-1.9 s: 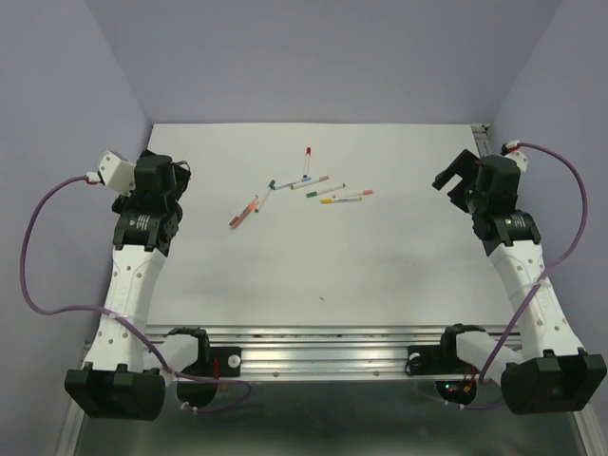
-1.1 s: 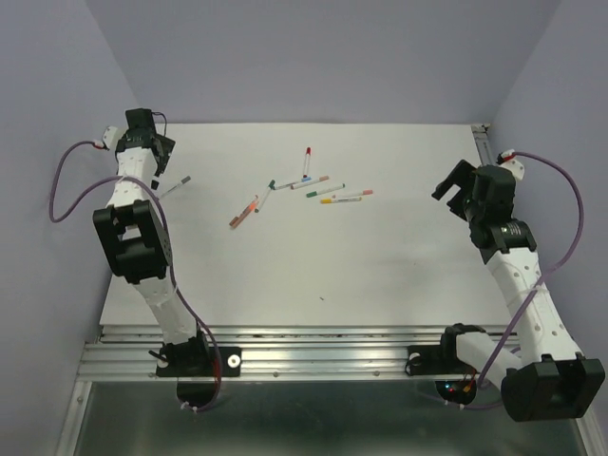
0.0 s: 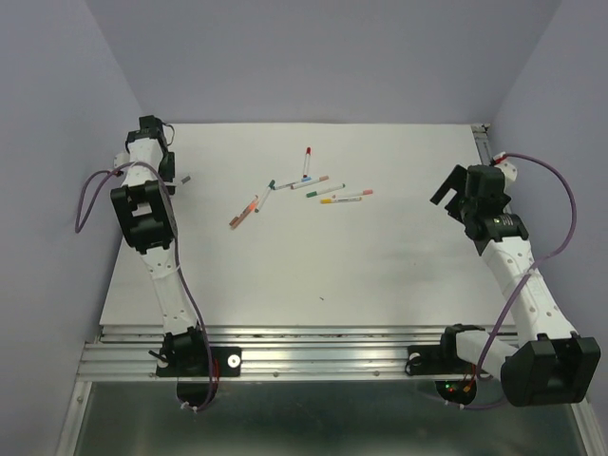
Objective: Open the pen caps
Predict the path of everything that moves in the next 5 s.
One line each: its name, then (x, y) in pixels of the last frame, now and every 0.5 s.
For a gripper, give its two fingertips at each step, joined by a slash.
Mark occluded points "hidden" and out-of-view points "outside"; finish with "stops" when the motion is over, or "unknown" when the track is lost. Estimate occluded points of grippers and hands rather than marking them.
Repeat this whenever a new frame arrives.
white pen with grey tip: (172, 189) (172, 189) (178, 194) (179, 197) (219, 172) (292, 205) (314, 211) stops
grey pen cap: (186, 180) (186, 180) (192, 191) (194, 197) (232, 178) (302, 222) hidden hidden hidden hidden hidden
robot's left gripper: (171, 195)/(171, 174) (173, 201)/(171, 186) (174, 198)/(174, 195) (172, 202)/(172, 202) (194, 157)/(194, 157) (297, 202)/(297, 202) (316, 212)/(316, 212) (320, 212)/(320, 212) (320, 211)/(320, 211) (316, 215)/(325, 209) (323, 212)/(323, 212)
robot's right gripper: (441, 194)/(471, 213) (442, 196)/(472, 215) (445, 196)/(475, 216) (443, 192)/(472, 211) (387, 201)/(410, 203) (318, 253)/(336, 239) (311, 253)/(329, 239) (314, 244)/(324, 236) (319, 240)/(320, 239) (320, 243)/(323, 242) (316, 244)/(318, 242)

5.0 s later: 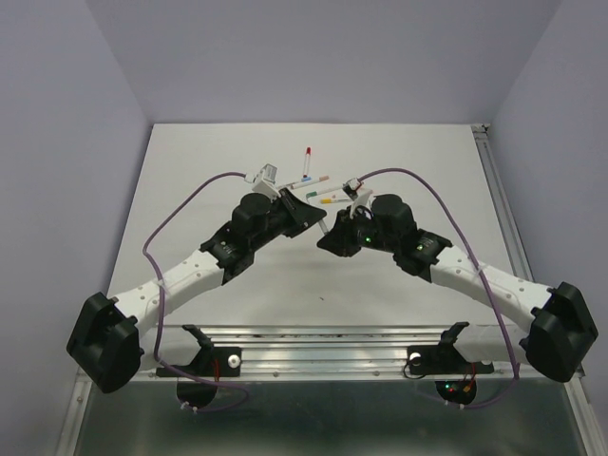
white pen with grey tip: (316, 212) (303, 204) (240, 173) (211, 175) (208, 187) (210, 192) stops
grey pen cap: hidden (332, 250) hidden hidden hidden hidden hidden (404, 215) stops
robot's left gripper: (322, 213)/(324, 212) (302, 194)/(304, 192) (229, 160)/(232, 158) (211, 170)/(214, 170) (207, 184)/(210, 184) (207, 189)/(215, 189) (205, 187)/(228, 187) (210, 170)/(236, 168) (223, 187)/(249, 187) (235, 187)/(260, 190) (233, 194)/(258, 198)
robot's right gripper: (316, 244)/(318, 242) (320, 260)/(322, 259) (334, 265)/(337, 264) (390, 207)/(393, 208) (407, 217)/(410, 217) (406, 217)/(410, 218) (402, 216)/(409, 217) (395, 215)/(414, 219) (385, 199)/(414, 206) stops

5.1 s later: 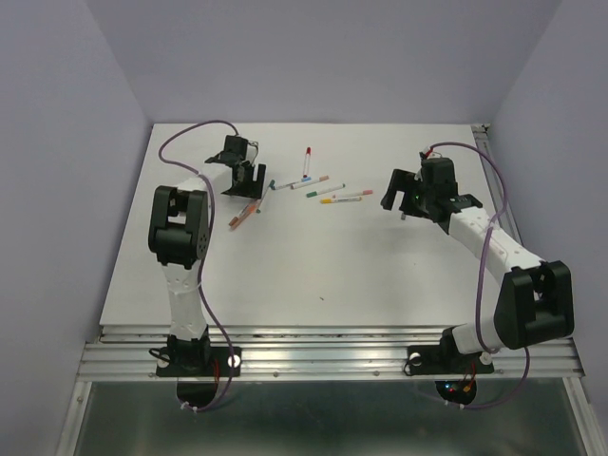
white pen with brown tip: (244, 209) (242, 208) (239, 207) (233, 204) (242, 203) (275, 210) (296, 213) (297, 212) (297, 213) (292, 203) hidden
brown pen cap: (234, 221) (234, 221) (234, 221) (232, 219) (244, 220) (281, 228) (306, 233) (306, 232) hidden (305, 236) (313, 268)
robot's left gripper: (234, 194)/(258, 198) (236, 198)/(254, 200) (233, 201)/(244, 201) (234, 201)/(237, 201) (222, 168)/(225, 167) (282, 201)/(285, 200) (291, 204)/(294, 202) (292, 205)/(295, 203) (290, 204)/(293, 203) (283, 192)/(286, 191) (224, 156)/(227, 155)
robot's right gripper: (383, 202)/(412, 208) (383, 205)/(412, 211) (383, 205)/(412, 211) (383, 205)/(411, 211) (359, 203)/(378, 204) (301, 253)/(315, 239) (291, 254)/(306, 245) (291, 244)/(300, 238) (294, 242)/(295, 241) (293, 249)/(295, 248) (304, 280)/(305, 279)

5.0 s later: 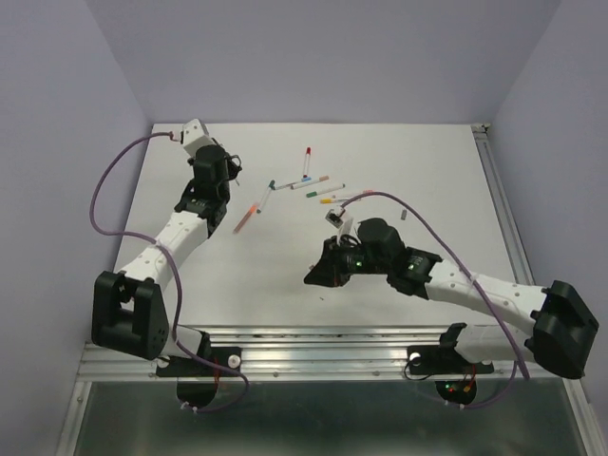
white pen with brown tip: hidden (221, 180) (221, 183) (220, 191) (219, 194) hidden hidden hidden hidden hidden (219, 194)
brown pen cap: (313, 268) hidden hidden hidden hidden hidden hidden hidden (405, 225) stops
robot's left gripper: (224, 156)/(227, 155) (224, 175)/(227, 175) (222, 180)/(224, 180) (214, 186)/(225, 186) (216, 174)/(243, 170) (235, 199)/(262, 194) (238, 196)/(264, 191) (238, 197)/(265, 195) (229, 209)/(256, 207) (230, 218)/(249, 217) (236, 215)/(243, 215)
robot's right gripper: (304, 280)/(305, 278) (370, 234)/(373, 235) (395, 230)/(398, 231) (399, 230)/(402, 231) (400, 226)/(403, 227) (400, 225)/(403, 227) (400, 226)/(408, 229) (391, 214)/(419, 225) stops

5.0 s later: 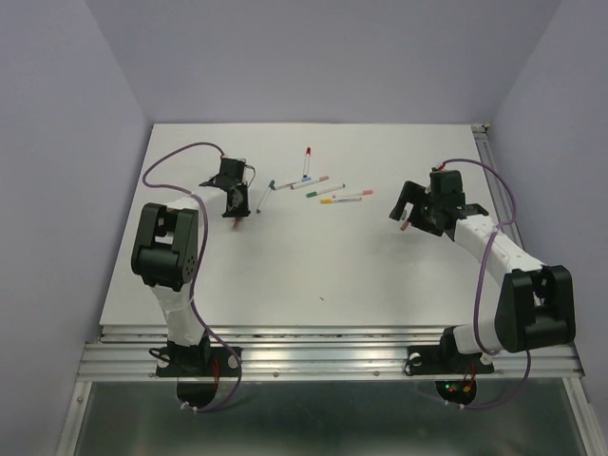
orange pen: (239, 215) (239, 214) (288, 206) (320, 230) (322, 233) (329, 233) (355, 209) (381, 185) (369, 199) (353, 219) (340, 241)
translucent orange pen cap: hidden hidden (293, 189) (327, 212) (328, 215) hidden hidden hidden hidden hidden hidden
robot's left gripper: (237, 215)/(243, 215) (238, 214)/(240, 214) (288, 204)/(290, 204) (320, 228)/(322, 229) (321, 232)/(323, 233) (326, 235)/(328, 236) (326, 246)/(328, 247) (335, 306)/(335, 306) (328, 267)/(355, 279) (336, 235)/(362, 246) (353, 238)/(354, 238)
robot's right gripper: (391, 215)/(419, 225) (390, 214)/(418, 224) (372, 209)/(391, 210) (328, 221)/(343, 219) (322, 214)/(335, 214) (325, 217)/(328, 217) (327, 224)/(330, 225) (384, 168)/(387, 170) (368, 183)/(371, 184) (344, 215)/(346, 216) (339, 217)/(341, 218)

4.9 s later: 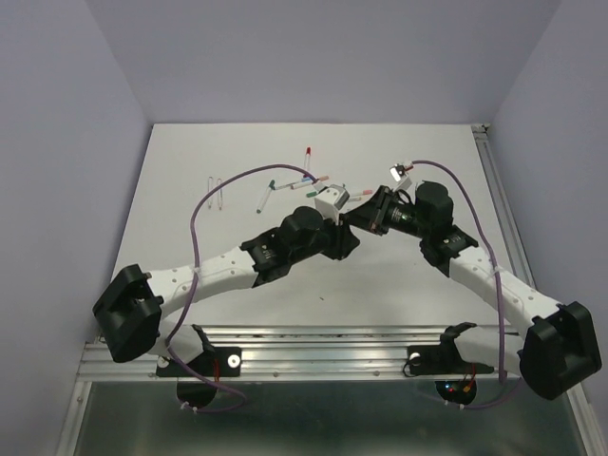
orange pen: (342, 233) (334, 264) (322, 276) (279, 235) (250, 212) (237, 203) (231, 195) stops
robot's left gripper: (352, 238)/(358, 240) (347, 245)/(350, 245) (341, 288)/(343, 289) (284, 233)/(286, 233) (248, 212)/(250, 211) (238, 206)/(240, 206) (230, 191)/(232, 191) (224, 187)/(232, 185) (225, 188)/(252, 184) (247, 193)/(273, 195) (256, 195)/(270, 198)
robot's right gripper: (339, 218)/(341, 219) (337, 219)/(339, 219) (361, 171)/(365, 173) (389, 205)/(393, 206) (395, 221)/(400, 223) (385, 211)/(406, 217) (379, 209)/(407, 216) (383, 223)/(412, 230) stops

